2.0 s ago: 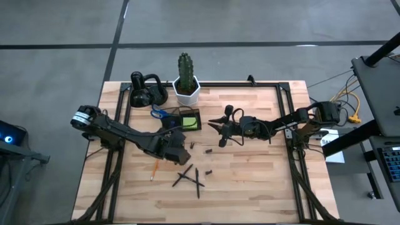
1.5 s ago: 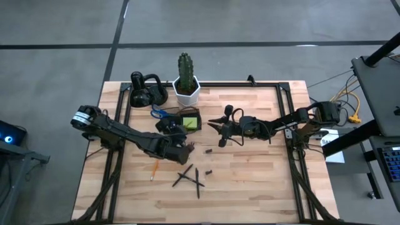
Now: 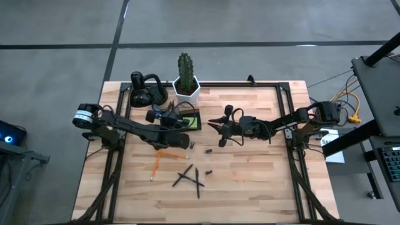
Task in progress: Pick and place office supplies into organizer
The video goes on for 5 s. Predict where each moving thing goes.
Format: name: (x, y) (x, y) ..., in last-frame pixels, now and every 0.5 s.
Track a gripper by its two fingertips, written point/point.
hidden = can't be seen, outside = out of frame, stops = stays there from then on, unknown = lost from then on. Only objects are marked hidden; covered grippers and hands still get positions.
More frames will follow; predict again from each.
robot's left gripper: (172, 102)/(172, 102) (171, 102)/(171, 102) (173, 104)/(173, 104) (174, 104)/(176, 105) (175, 104)/(177, 105) (189, 114)/(190, 116) (195, 135)/(196, 137) (179, 143)/(179, 149) (170, 149)/(171, 156) stops

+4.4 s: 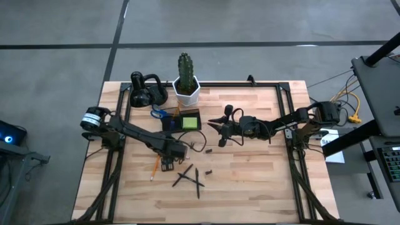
orange pencil: (173, 154) (173, 154) (173, 154) (173, 154) (173, 154) (173, 153) (175, 149) (180, 139) (182, 126) (179, 115) (176, 109)
robot's left gripper: (169, 151)/(169, 157) (169, 151)/(169, 157) (167, 151)/(167, 157) (168, 153)/(168, 157) (168, 154)/(168, 155) (170, 154)/(170, 154) (171, 154)/(171, 154) (177, 140)/(177, 141) (181, 125)/(182, 125) (179, 113)/(179, 113) (174, 107)/(174, 107)

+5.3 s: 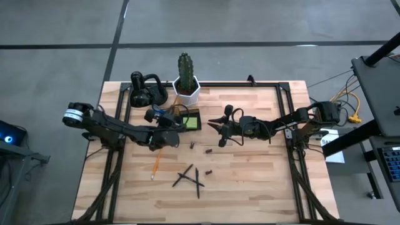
robot's left gripper: (173, 106)/(173, 106) (170, 105)/(170, 106) (170, 105)/(170, 105) (173, 106)/(174, 106) (177, 107)/(177, 107) (177, 107)/(178, 107) (178, 108)/(178, 109) (178, 109)/(179, 109) (178, 109)/(180, 110) (188, 116)/(190, 118) (192, 146)/(193, 149)

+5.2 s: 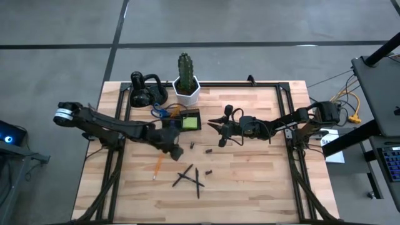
robot's left gripper: (181, 151)/(182, 152) (166, 160)/(168, 161) (159, 162)/(162, 164) (158, 160)/(161, 161) (156, 158)/(159, 160) (156, 158)/(159, 159) (157, 159)/(158, 159) (159, 159)/(159, 159) (163, 158)/(163, 158) (163, 158)/(163, 158) (160, 162)/(164, 166)

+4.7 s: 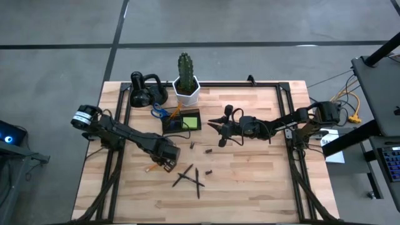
orange pencil: (161, 162) (161, 162) (161, 162) (161, 162) (162, 163) (162, 163) (162, 163) (162, 163) (162, 162) (162, 157) (168, 149)
robot's left gripper: (162, 160)/(162, 161) (159, 162)/(164, 168) (156, 162)/(160, 168) (154, 162)/(158, 168) (155, 162)/(157, 169) (155, 164)/(157, 168) (156, 167)/(156, 167) (156, 167)/(156, 167) (155, 167)/(155, 167) (161, 161)/(161, 161) (167, 149)/(167, 149)

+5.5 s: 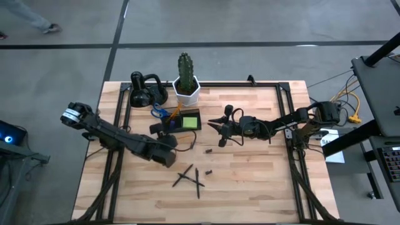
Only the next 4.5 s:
orange pencil: (174, 140) (175, 131) (175, 122) (176, 113) (174, 107) (174, 105) (174, 105) (175, 106) (176, 109) (176, 112)
robot's left gripper: (174, 139)/(174, 139) (178, 127)/(178, 127) (177, 119)/(177, 119) (173, 112)/(173, 112) (172, 105)/(172, 105) (173, 106)/(173, 106) (173, 107)/(173, 107) stops

